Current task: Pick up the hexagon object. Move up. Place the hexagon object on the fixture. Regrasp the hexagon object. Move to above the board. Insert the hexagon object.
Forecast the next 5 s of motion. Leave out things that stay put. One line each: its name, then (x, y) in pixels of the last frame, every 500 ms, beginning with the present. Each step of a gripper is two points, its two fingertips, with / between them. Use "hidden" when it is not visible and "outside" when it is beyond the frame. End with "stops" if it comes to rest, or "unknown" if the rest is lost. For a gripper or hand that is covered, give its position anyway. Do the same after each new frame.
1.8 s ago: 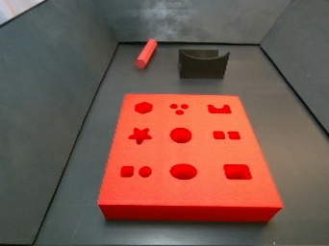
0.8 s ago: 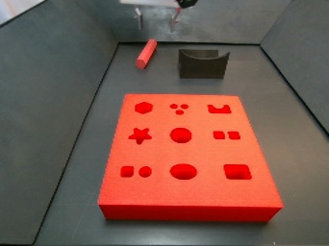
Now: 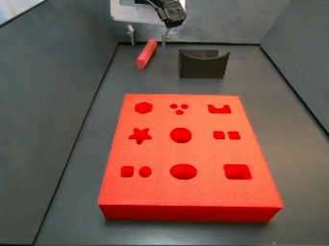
red hexagonal peg: (147, 53) (147, 53) (147, 53) (145, 53) (143, 53) (142, 53) (141, 47) (140, 39) (139, 29) (139, 18) (137, 6)
gripper: (163, 47)/(137, 45) (160, 51)/(134, 49) (159, 56)/(134, 55) (158, 59)/(133, 57) (150, 58)/(139, 57) (150, 59)/(138, 58) (149, 55)/(138, 54) (149, 44)/(137, 44) (149, 33)/(137, 34) (149, 24)/(136, 24) (148, 10)/(135, 10)

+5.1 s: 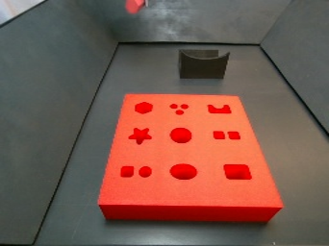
red hexagonal peg: (136, 3) (146, 2) (162, 2) (179, 4) (193, 4) (205, 1) (207, 1) (206, 13) (205, 33) (206, 47) (206, 50)
gripper: (148, 6)/(135, 7) outside (172, 1)/(157, 3) (187, 4)/(172, 5) (200, 5)/(185, 7) (211, 6)/(195, 8) (218, 6)/(202, 7) (215, 16)/(200, 16) (213, 43)/(199, 42) (213, 55)/(199, 55) (223, 53)/(191, 52)

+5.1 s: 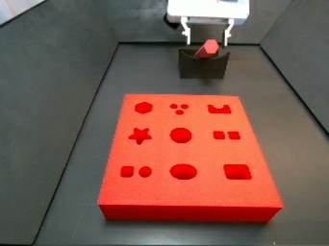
gripper: (224, 49)/(192, 48) (229, 26)/(195, 24) (240, 2)/outside outside outside outside outside outside outside (228, 24)/(193, 22) (225, 45)/(192, 45)

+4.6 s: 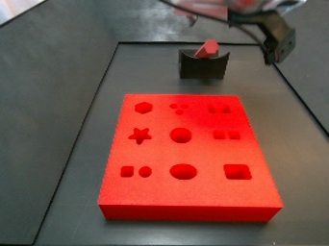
red hexagonal peg: (206, 51) (204, 45) (203, 39) (203, 19) (198, 1) hidden hidden (173, 1) (168, 4) (168, 9) (164, 22)
gripper: (228, 28)/(193, 27) (224, 50)/(192, 50) (214, 46)/(199, 46) (216, 16)/(200, 16) outside outside outside outside outside outside outside

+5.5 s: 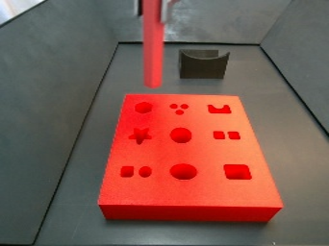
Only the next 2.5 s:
red hexagonal peg: (153, 38) (141, 55) (140, 63) (144, 69) (148, 75) (151, 79)
gripper: (166, 24)/(143, 18) (152, 43)/(134, 38) (150, 52)/(133, 45) (149, 56)/(132, 50) (157, 66)/(140, 60) (162, 83)/(145, 77)

